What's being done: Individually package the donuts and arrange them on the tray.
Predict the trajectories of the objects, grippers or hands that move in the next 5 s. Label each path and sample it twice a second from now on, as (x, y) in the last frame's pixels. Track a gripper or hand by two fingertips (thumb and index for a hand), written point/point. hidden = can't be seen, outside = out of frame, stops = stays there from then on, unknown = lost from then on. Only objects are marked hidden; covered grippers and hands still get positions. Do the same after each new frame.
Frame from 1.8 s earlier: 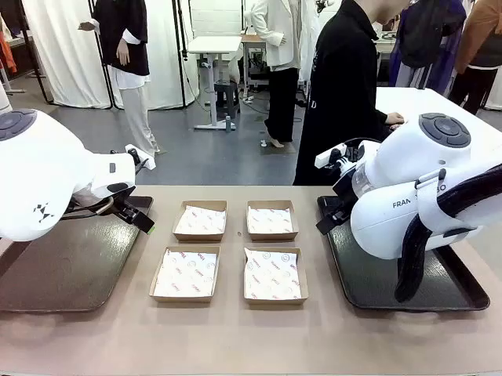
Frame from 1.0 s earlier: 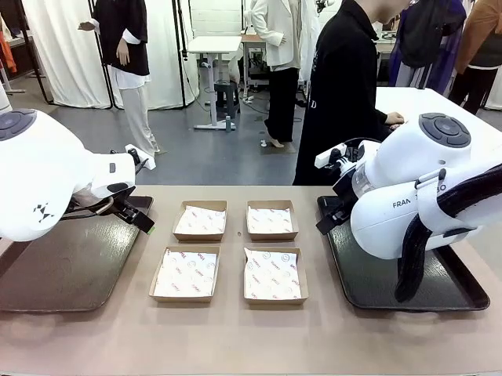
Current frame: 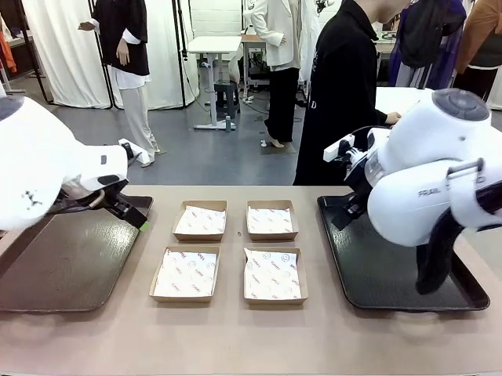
small black serving tray: hidden hidden hidden (414, 135) (403, 133) (384, 134) (346, 136) (298, 136) (263, 142) (251, 157) (239, 165)
chocolate sprinkled donut: hidden hidden hidden (406, 136) (386, 130) (361, 126) (320, 126) (275, 124) (246, 126) (238, 138) (224, 145)
purple sprinkled donut: hidden hidden hidden (395, 126) (386, 122) (373, 121) (343, 123) (302, 123) (278, 128) (273, 141) (262, 148)
red glazed donut: hidden hidden hidden (434, 137) (415, 135) (387, 135) (340, 136) (287, 134) (243, 138) (229, 152) (216, 161)
yellow glazed donut: hidden hidden hidden (420, 126) (415, 125) (400, 127) (364, 132) (317, 134) (278, 141) (269, 157) (260, 167)
hand on the left: outside outside outside (421, 150)/(426, 159) (396, 144)/(394, 151) (361, 138)/(355, 145) (309, 135)/(303, 141) (257, 131)/(251, 137) (219, 132)/(213, 138) (205, 143)/(199, 146) (187, 151)/(180, 154)
hand on the right: (394, 122)/(402, 120) (392, 121)/(400, 119) (391, 120)/(399, 119) (390, 118)/(398, 118) (396, 116)/(402, 116) (395, 118)/(401, 118) (372, 125)/(378, 126) (332, 129)/(339, 131) (309, 140)/(315, 144) (306, 155)/(312, 159) (299, 162)/(306, 166)
robot's left gripper: (145, 228)/(119, 211) (105, 233)/(81, 215) (84, 234)/(60, 214) (88, 228)/(62, 221) (45, 178)/(30, 205) outside outside outside stops
robot's right gripper: (359, 206)/(334, 226) (405, 227)/(383, 252) (431, 234)/(410, 262) (425, 239)/(404, 255) (452, 239)/(453, 220) (485, 244)/(494, 214) outside outside stops

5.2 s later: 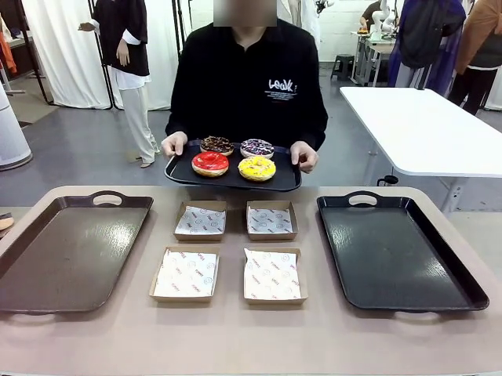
small black serving tray: (234, 166) (224, 172) (228, 169) (235, 164) (245, 156) (250, 151) (246, 149) stops
chocolate sprinkled donut: (217, 146) (204, 153) (207, 150) (214, 145) (226, 139) (230, 135) stops
purple sprinkled donut: (256, 149) (246, 154) (248, 150) (253, 146) (263, 140) (266, 136) stops
red glazed donut: (210, 164) (201, 172) (204, 169) (211, 164) (223, 155) (229, 150) (225, 148) (225, 149) (226, 148) stops
yellow glazed donut: (256, 168) (249, 174) (252, 170) (257, 165) (266, 157) (270, 152) (266, 150) stops
hand on the left: (179, 154)/(171, 157) (167, 162)/(159, 166) (172, 160)/(164, 164) (180, 156)/(173, 160) (194, 148)/(187, 151) (200, 143)/(193, 147) (197, 143)/(189, 147) (199, 145)/(191, 147) stops
hand on the right: (295, 163)/(303, 167) (285, 166)/(293, 168) (287, 162)/(295, 164) (290, 157)/(299, 159) (295, 151)/(306, 153) (293, 148)/(307, 152) (291, 148)/(303, 151) stops
robot's left gripper: outside outside outside outside outside (101, 135)/(71, 161) (153, 174)/(116, 180) (183, 209)/(149, 209) (189, 214)/(155, 213) stops

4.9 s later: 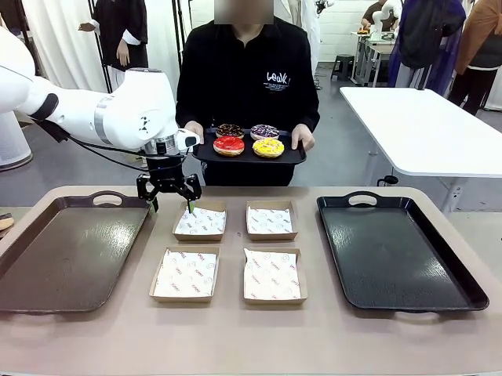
chocolate sprinkled donut: (230, 132) (229, 132) (230, 132) (230, 132) (230, 132) (229, 131) (229, 132) (229, 134) (228, 129) (207, 145) (195, 157)
paper-lined cardboard box: (201, 220) (201, 220) (201, 220) (199, 221) (199, 220) (195, 201) (188, 176) (183, 171) stops
hand on the left: (202, 143)/(195, 146) (201, 143)/(194, 146) (202, 143)/(195, 146) (202, 143)/(195, 146) (202, 143)/(195, 145) (200, 142)/(192, 144) (203, 141)/(201, 142) (216, 142)/(230, 141) (223, 134)/(239, 134) (192, 148)/(206, 147) (188, 149)/(193, 149)
robot's left gripper: (189, 212)/(156, 212) (193, 215)/(162, 213) (183, 216)/(182, 216) (182, 215)/(182, 215) (181, 213)/(181, 213) (179, 197)/(178, 197) (160, 162)/(160, 162) stops

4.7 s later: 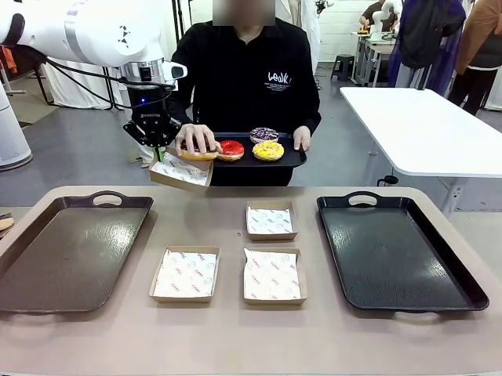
small black serving tray: (249, 150) (250, 150) (251, 150) (242, 153) (238, 154) (238, 153) (245, 150) stops
chocolate sprinkled donut: (198, 151) (193, 160) (188, 169) (188, 170) (177, 170) (141, 176) (100, 193) (86, 204) (85, 206) (87, 203) (91, 201)
purple sprinkled donut: (264, 136) (264, 136) (264, 136) (256, 140) (252, 141) (253, 140) (259, 136) stops
red glazed donut: (229, 150) (230, 150) (231, 150) (222, 154) (217, 154) (218, 152) (224, 149) stops
yellow glazed donut: (268, 151) (269, 151) (271, 150) (262, 153) (258, 154) (259, 153) (265, 150) stops
paper-lined cardboard box: (181, 170) (181, 170) (181, 171) (181, 171) (170, 171) (132, 177) (89, 193) (75, 205) (75, 207) (78, 205) (82, 202)
hand on the left: (180, 154)/(192, 153) (193, 146)/(194, 147) (206, 137)/(196, 141) (191, 147)/(184, 151) (185, 149)/(179, 152) (186, 148)/(180, 152) (193, 144)/(187, 149) stops
hand on the right: (296, 149)/(304, 150) (296, 149)/(305, 149) (296, 149)/(305, 148) (289, 152)/(298, 152) (285, 153)/(294, 153) (286, 151)/(295, 151) (292, 148)/(301, 149) stops
robot's left gripper: (160, 159)/(159, 158) (160, 159)/(159, 159) (160, 159)/(159, 159) (160, 159)/(159, 159) (157, 158)/(157, 158) (107, 165)/(107, 165) (65, 181)/(65, 181) (52, 197)/(52, 197) (53, 196)/(53, 196) (53, 196)/(53, 196) (63, 188)/(62, 188)
robot's right gripper: outside outside outside outside outside (433, 178)/(424, 147) (373, 181)/(351, 161) (338, 196)/(312, 181) (342, 195)/(316, 180) (342, 195)/(316, 180) (334, 198)/(306, 187)

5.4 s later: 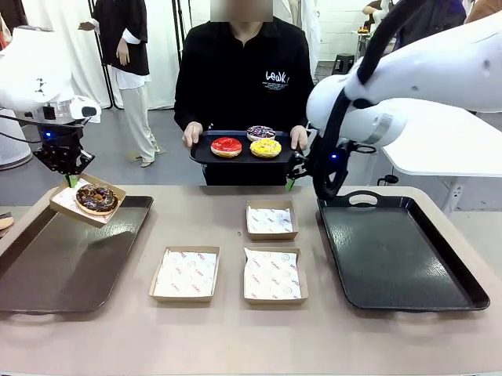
chocolate sprinkled donut: (96, 200) (103, 201) (106, 201) (106, 201) (113, 204) (119, 207) (123, 208) stops
paper-lined cardboard box: (88, 201) (95, 202) (97, 201) (98, 202) (105, 205) (111, 208) (115, 209) (116, 210) (117, 211) (115, 215) (115, 215)
robot's left gripper: (70, 186)/(69, 186) (78, 188)/(77, 188) (80, 188)/(80, 188) (80, 188)/(79, 188) (88, 190)/(87, 190) (93, 197)/(93, 197) (97, 199)/(97, 199) (98, 200)/(98, 200) (103, 201)/(97, 201) (111, 199)/(85, 198) (111, 199)/(85, 198)
robot's right gripper: (320, 198)/(290, 190) (304, 207)/(274, 204) (301, 207)/(271, 205) (302, 207)/(271, 206) (308, 215)/(277, 210) (310, 218)/(279, 213) (310, 218)/(279, 213) (310, 220)/(279, 215) (307, 222)/(281, 218) (301, 223)/(285, 221) (294, 223)/(291, 223)

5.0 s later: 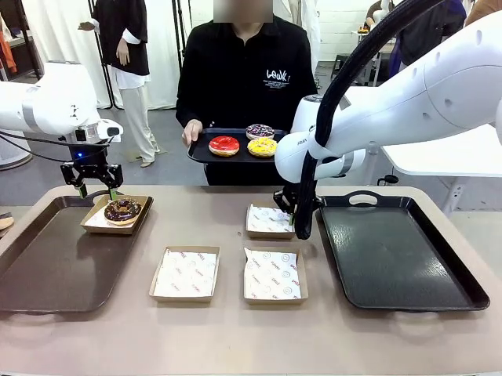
small black serving tray: (243, 145) (243, 145) (242, 144) (243, 141) (243, 141) (242, 141) (243, 144) (245, 143) (249, 144) (252, 144) (255, 144)
purple sprinkled donut: (260, 132) (260, 132) (260, 130) (261, 128) (261, 127) (260, 128) (258, 128) (254, 125) (265, 163) (266, 165) (266, 168)
red glazed donut: (224, 146) (224, 145) (223, 144) (224, 142) (223, 141) (222, 141) (223, 144) (226, 144) (229, 145) (232, 145) (235, 145)
yellow glazed donut: (263, 147) (263, 147) (262, 146) (263, 143) (263, 142) (261, 142) (262, 144) (265, 144) (268, 144) (271, 145) (274, 145)
paper-lined cardboard box: (271, 219) (270, 219) (267, 202) (267, 179) (268, 169) stops
hand on the left: (195, 140)/(189, 144) (195, 140)/(189, 144) (193, 138)/(188, 142) (194, 134)/(188, 140) (216, 131)/(217, 135) (253, 131)/(264, 130) (249, 133)/(263, 131) (241, 132)/(256, 129) (246, 168)/(258, 169) (223, 152)/(228, 158) (200, 136)/(198, 148)
robot's left gripper: (111, 199)/(85, 198) (113, 197)/(81, 195) (89, 187)/(54, 193) (31, 184)/(4, 202) outside outside stops
robot's right gripper: (294, 223)/(291, 223) (292, 223)/(292, 223) (291, 207)/(290, 207) (292, 175)/(292, 175) (294, 167)/(293, 167) stops

